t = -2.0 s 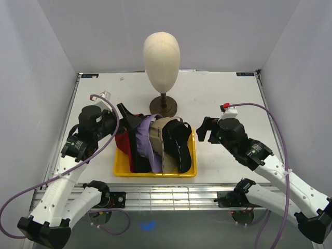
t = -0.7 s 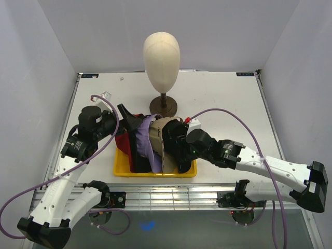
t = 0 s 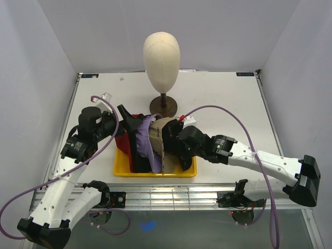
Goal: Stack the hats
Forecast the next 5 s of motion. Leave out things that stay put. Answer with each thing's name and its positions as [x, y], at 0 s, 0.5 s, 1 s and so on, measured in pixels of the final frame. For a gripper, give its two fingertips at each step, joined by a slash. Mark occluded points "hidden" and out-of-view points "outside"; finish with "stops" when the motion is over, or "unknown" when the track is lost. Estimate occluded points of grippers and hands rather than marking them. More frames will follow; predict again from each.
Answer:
black cap with gold R: [177, 142] [178, 134] [170, 93] [163, 25] [156, 9] [164, 22] [164, 34] [162, 44] [162, 52] [162, 56] [161, 58]
robot's left gripper: [129, 126]/[142, 121] [131, 124]/[143, 119] [133, 113]/[144, 107] [113, 100]/[123, 92] [112, 103]/[122, 94] [115, 104]/[125, 95] [114, 104]/[125, 95] [115, 104]/[125, 95] [116, 106]/[126, 97] stops
robot's right gripper: [178, 151]/[178, 151] [184, 146]/[184, 146] [178, 122]/[178, 122] [171, 41]/[171, 41] [168, 20]/[168, 20] [182, 33]/[182, 33] [177, 47]/[177, 47] [177, 57]/[177, 57] [177, 64]/[177, 64] [177, 69]/[177, 69] [178, 71]/[176, 74]

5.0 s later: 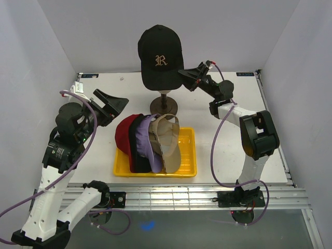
tan cap with black R: [165, 142] [165, 142] [165, 142] [165, 142] [165, 142] [165, 142] [165, 142] [165, 142] [163, 139] [164, 148] [140, 146]
robot's left gripper: [116, 108]/[127, 99] [116, 108]/[127, 99] [118, 109]/[129, 100] [120, 110]/[130, 101] [121, 109]/[132, 101] [121, 109]/[132, 101] [121, 110]/[132, 101] [121, 112]/[131, 103] [121, 113]/[132, 104] [122, 112]/[132, 104] [101, 88]/[110, 78]
robot's right gripper: [178, 71]/[176, 74] [181, 69]/[178, 74] [183, 78]/[181, 84] [192, 94]/[194, 98] [172, 148]/[178, 147] [165, 155]/[171, 154] [161, 157]/[168, 155] [163, 159]/[164, 159] [166, 155]/[166, 155] [174, 161]/[174, 161] [161, 157]/[161, 157]

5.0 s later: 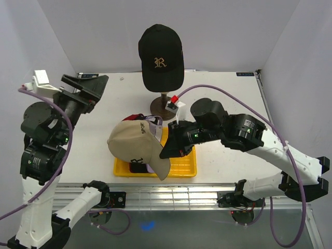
tan cap with black R: [138, 146] [122, 55] [135, 40] [148, 26] [158, 15] [160, 23] [161, 31] [162, 34] [162, 35] [161, 34] [158, 23]
robot's left gripper: [98, 86]/[107, 75] [67, 74]/[71, 62] [74, 79]/[80, 67] [84, 81]/[91, 69] [85, 81]/[92, 70] [88, 82]/[95, 71] [114, 78]/[124, 68] [139, 70]/[148, 61] [140, 62]/[147, 55] [143, 63]/[149, 55] [143, 49]/[145, 47]
robot's right gripper: [160, 155]/[160, 155] [150, 74]/[150, 74] [173, 11]/[173, 11] [175, 18]/[175, 18] [175, 34]/[175, 34] [176, 47]/[176, 47] [178, 50]/[178, 50] [179, 52]/[179, 52] [178, 54]/[178, 54] [177, 54]/[177, 54] [177, 45]/[177, 45]

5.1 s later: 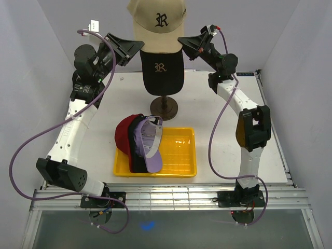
tan cap with black R: [158, 19] [157, 22] [158, 30] [159, 40] [161, 48] [160, 54] [161, 57] [161, 59] stops
robot's left gripper: [142, 45]/[144, 43] [142, 46]/[143, 45] [143, 57]/[144, 55] [144, 68]/[145, 66] [144, 74]/[146, 73] [144, 80]/[145, 79] [144, 84]/[145, 82] [144, 86]/[145, 84] [142, 89]/[145, 84] stops
robot's right gripper: [177, 39]/[177, 39] [176, 39]/[176, 39] [179, 48]/[179, 48] [178, 59]/[178, 59] [178, 66]/[178, 66] [178, 71]/[178, 71] [177, 76]/[177, 76] [178, 79]/[178, 79] [177, 80]/[178, 81] [178, 79]/[179, 82] [184, 77]/[185, 82]

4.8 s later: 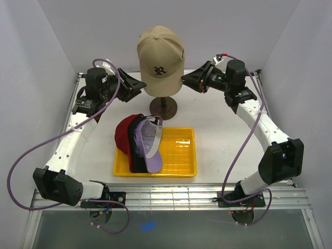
purple cap: [149, 143] [149, 143] [149, 143] [149, 143] [149, 143] [149, 142] [149, 143] [140, 137] [113, 60] [121, 12] [142, 1]
robot's left gripper: [141, 91]/[145, 84] [139, 87]/[144, 81] [129, 88]/[135, 82] [114, 95]/[121, 89] [113, 97]/[119, 90] [113, 97]/[120, 91] [114, 95]/[120, 89] [103, 76]/[108, 69] [88, 70]/[91, 65] [97, 65]/[101, 58] [124, 41]/[128, 30]
robot's right gripper: [181, 78]/[183, 82] [189, 77]/[191, 81] [174, 121]/[178, 122] [150, 158]/[156, 156] [141, 157]/[147, 154] [146, 157]/[146, 157] [155, 152]/[155, 152] [146, 142]/[146, 142] [135, 69]/[135, 69] [150, 19]/[150, 19] [167, 5]/[167, 5]

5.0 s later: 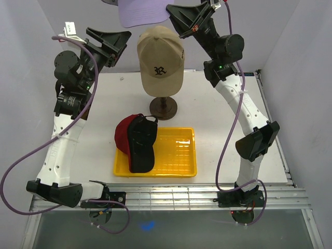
purple cap: [141, 1] [148, 1] [148, 2] [148, 2] [148, 2] [148, 3] [148, 3] [147, 3] [148, 5] [155, 4] [163, 4]
robot's left gripper: [124, 42]/[128, 32] [116, 28]/[117, 21] [129, 21]/[130, 12] [129, 20]/[129, 11] [130, 23]/[130, 14] [131, 25]/[131, 16] [132, 26]/[132, 17] [134, 29]/[134, 20] [137, 26]/[136, 17] [136, 9]/[136, 8] [145, 9]/[145, 9]
robot's right gripper: [166, 6]/[166, 6] [173, 4]/[173, 4] [172, 7]/[172, 7] [172, 8]/[172, 8] [172, 9]/[172, 9] [172, 9]/[172, 9] [173, 10]/[173, 10] [173, 10]/[173, 10] [172, 15]/[172, 15] [176, 20]/[176, 20] [181, 24]/[181, 24]

